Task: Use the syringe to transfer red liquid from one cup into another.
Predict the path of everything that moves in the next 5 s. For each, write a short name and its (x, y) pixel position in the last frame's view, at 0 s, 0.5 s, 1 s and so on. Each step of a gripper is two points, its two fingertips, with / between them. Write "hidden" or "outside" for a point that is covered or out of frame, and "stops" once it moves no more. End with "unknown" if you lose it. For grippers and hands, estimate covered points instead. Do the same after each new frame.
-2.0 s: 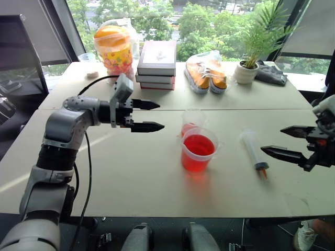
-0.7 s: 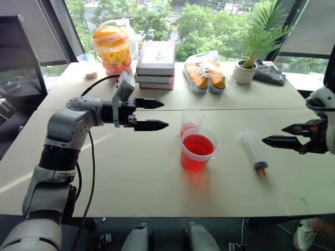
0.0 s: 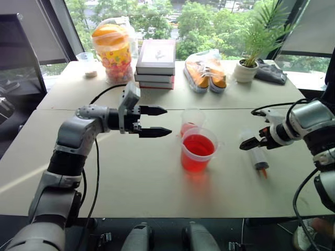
clear plastic syringe: (254, 151) (248, 115) (241, 71) (222, 90) (211, 119) (207, 121) (207, 121) (207, 119) (206, 118) (203, 110) (206, 97)
left gripper: (172, 131)/(167, 111) (173, 128)/(168, 108) (175, 125)/(171, 105) (183, 120)/(180, 99) (197, 109)/(195, 87) (219, 103)/(216, 84) (215, 106)/(214, 101) (216, 100)/(216, 95) (216, 96)/(215, 91) (202, 97)/(201, 84) (181, 106)/(179, 92)
right gripper: (239, 147)/(259, 144) (234, 110)/(253, 105) (228, 64)/(249, 58) (208, 86)/(229, 80) (199, 116)/(218, 109) (195, 123)/(212, 116) (194, 122)/(211, 115) (194, 120)/(211, 113) (194, 122)/(210, 114) (191, 116)/(208, 108) (193, 101)/(211, 93)

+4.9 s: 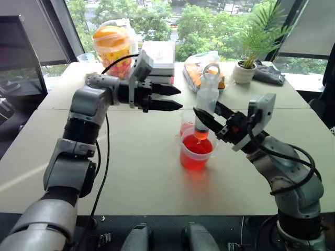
clear plastic syringe: (206, 104) (207, 71) (199, 88) (198, 91) (196, 93) (195, 94) (195, 96) (196, 93) (197, 92) (218, 56) (251, 112)
left gripper: (183, 106)/(182, 92) (174, 103)/(171, 89) (192, 72)/(185, 59) (204, 66)/(201, 60) (208, 66)/(205, 62) (206, 70)/(204, 67) (205, 76)/(203, 72) (200, 81)/(192, 68) (174, 107)/(168, 88) (171, 128)/(169, 107) (175, 129)/(172, 108)
right gripper: (193, 108)/(211, 100) (195, 72)/(213, 65) (189, 90)/(204, 85) (188, 93)/(203, 88) (186, 94)/(201, 89) (185, 94)/(200, 89) (185, 95)/(200, 90) (187, 92)/(202, 87) (187, 90)/(203, 85) (208, 50)/(226, 45) (240, 107)/(254, 103)

